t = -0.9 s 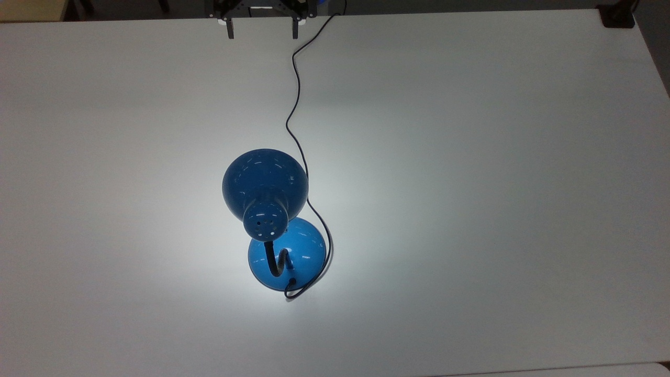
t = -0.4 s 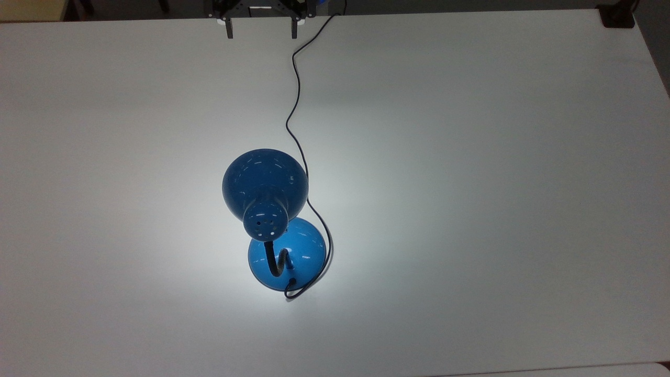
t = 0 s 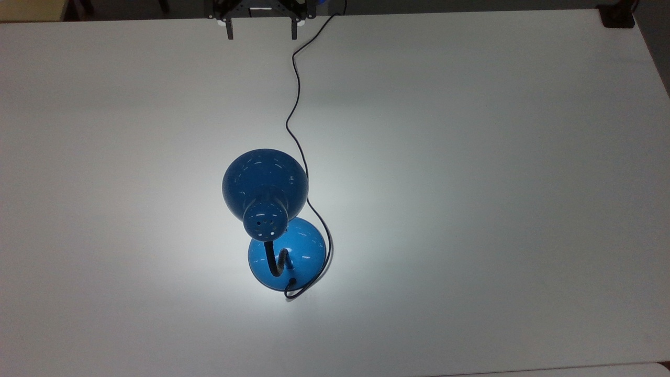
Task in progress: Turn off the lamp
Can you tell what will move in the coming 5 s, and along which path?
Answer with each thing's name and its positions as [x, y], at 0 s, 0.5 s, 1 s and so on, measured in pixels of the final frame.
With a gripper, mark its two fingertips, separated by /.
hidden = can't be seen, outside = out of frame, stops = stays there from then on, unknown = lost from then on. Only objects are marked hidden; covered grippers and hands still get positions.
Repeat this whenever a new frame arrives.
gripper: [236, 36]/[292, 36] [253, 40]/[278, 39] [265, 41]/[266, 41] [267, 70]/[268, 70] [269, 136]/[269, 136] [273, 184]/[274, 184] [276, 209]/[277, 209] [283, 223]/[283, 223] [284, 225]/[284, 225] [285, 223]/[285, 223] [284, 189]/[285, 189]

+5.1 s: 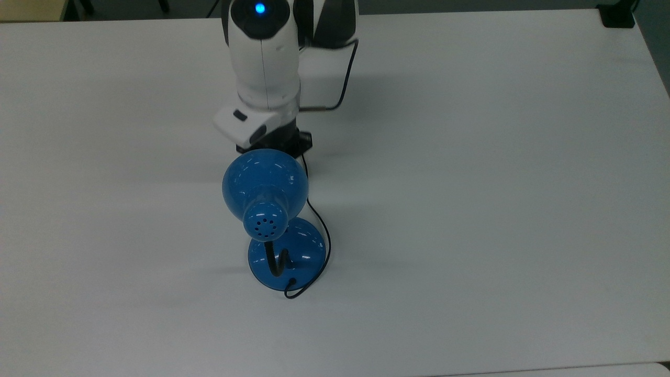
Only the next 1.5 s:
gripper: [281, 169]/[282, 169] [270, 88]/[271, 88] [252, 54]/[270, 54] [223, 44]/[280, 46]

